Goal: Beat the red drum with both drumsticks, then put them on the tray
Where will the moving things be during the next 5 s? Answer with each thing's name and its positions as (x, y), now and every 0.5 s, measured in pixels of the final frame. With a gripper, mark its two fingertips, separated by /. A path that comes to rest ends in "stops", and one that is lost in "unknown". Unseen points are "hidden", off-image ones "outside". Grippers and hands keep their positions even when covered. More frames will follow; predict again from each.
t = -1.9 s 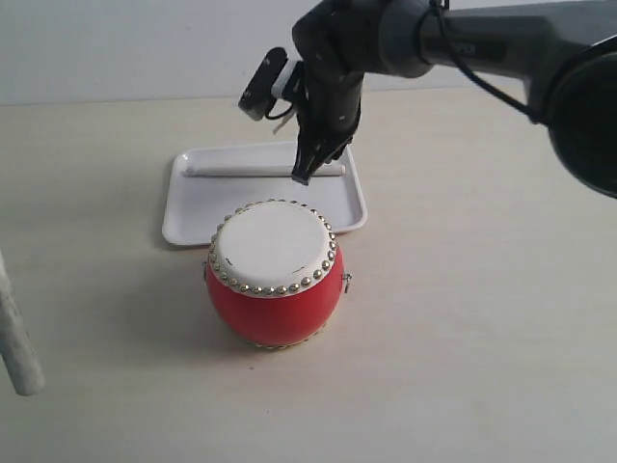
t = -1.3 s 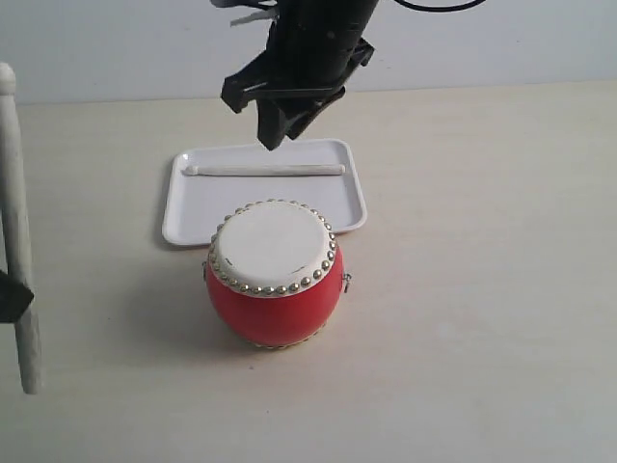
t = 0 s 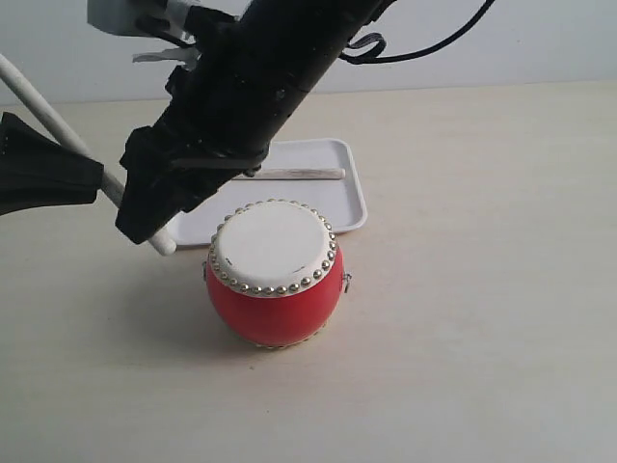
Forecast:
wooden drumstick: (80, 150) (80, 150) (93, 142) (150, 103) (200, 110) (245, 148) (253, 164) (260, 183) (263, 188) stops
robot's left gripper: (100, 191)/(106, 180) (100, 191)/(106, 180) (101, 190)/(106, 179) (92, 209)/(116, 157) (56, 201)/(60, 198) outside (27, 317)/(27, 317) (27, 322)/(28, 322) (27, 322)/(28, 322) (28, 314)/(29, 314) (25, 242)/(25, 242)
robot's right gripper: (126, 232)/(175, 203) (114, 239)/(164, 218) (117, 227)/(131, 221) (137, 218)/(151, 213) (311, 110)/(316, 98) (321, 175)/(322, 164) (315, 185)/(316, 174) (318, 203)/(318, 192) (320, 207)/(321, 194) (317, 183)/(323, 161) (350, 118)/(353, 115)

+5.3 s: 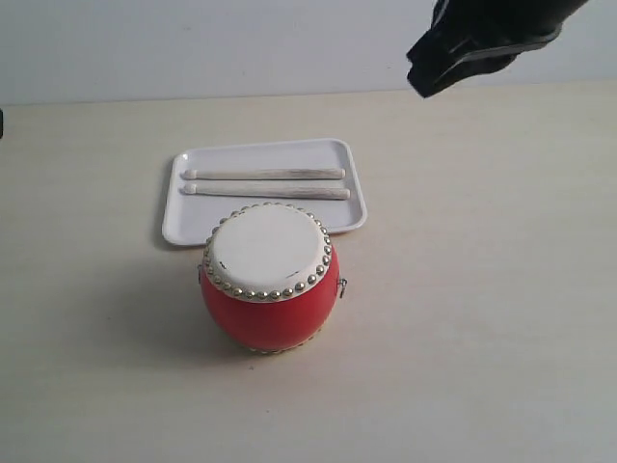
robot's left gripper: (1, 117)/(1, 117) (40, 81)/(41, 81) (49, 85)/(49, 85) outside outside outside outside outside outside stops
robot's right gripper: (415, 83)/(415, 82) (508, 24)/(509, 24) (513, 42)/(513, 42) (512, 42)/(512, 42) (512, 43)/(512, 43) (511, 43)/(512, 43) (511, 43)/(511, 43) (511, 43)/(511, 43) (511, 44)/(511, 44) (512, 42)/(513, 42) outside

